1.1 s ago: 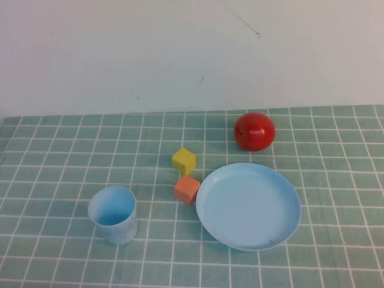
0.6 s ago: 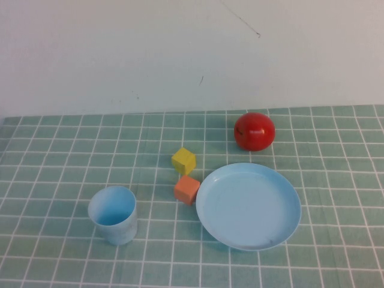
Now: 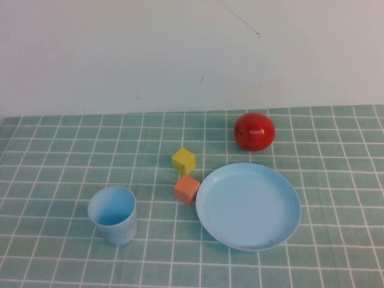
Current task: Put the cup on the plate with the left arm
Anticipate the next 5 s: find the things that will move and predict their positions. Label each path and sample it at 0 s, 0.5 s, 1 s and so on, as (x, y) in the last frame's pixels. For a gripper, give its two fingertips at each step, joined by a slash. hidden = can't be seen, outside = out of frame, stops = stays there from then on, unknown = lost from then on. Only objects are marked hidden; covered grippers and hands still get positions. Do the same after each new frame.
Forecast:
light blue cup: (113, 215) (113, 215) (113, 215) (113, 215) (113, 215) (127, 206) (197, 160) (247, 177) (253, 190) stops
robot's left gripper: outside outside (2, 163)/(2, 163) (60, 163)/(75, 163) (82, 192)/(110, 195) (103, 209)/(109, 210) (181, 156)/(182, 156) (229, 181)/(230, 181) (222, 177)/(239, 182) (219, 125)/(233, 128) outside

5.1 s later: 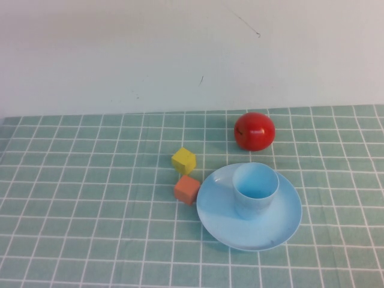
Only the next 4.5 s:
robot's left gripper: outside outside (142, 35)/(142, 36) (127, 54)/(127, 55) (26, 153)/(26, 153) outside outside outside outside outside

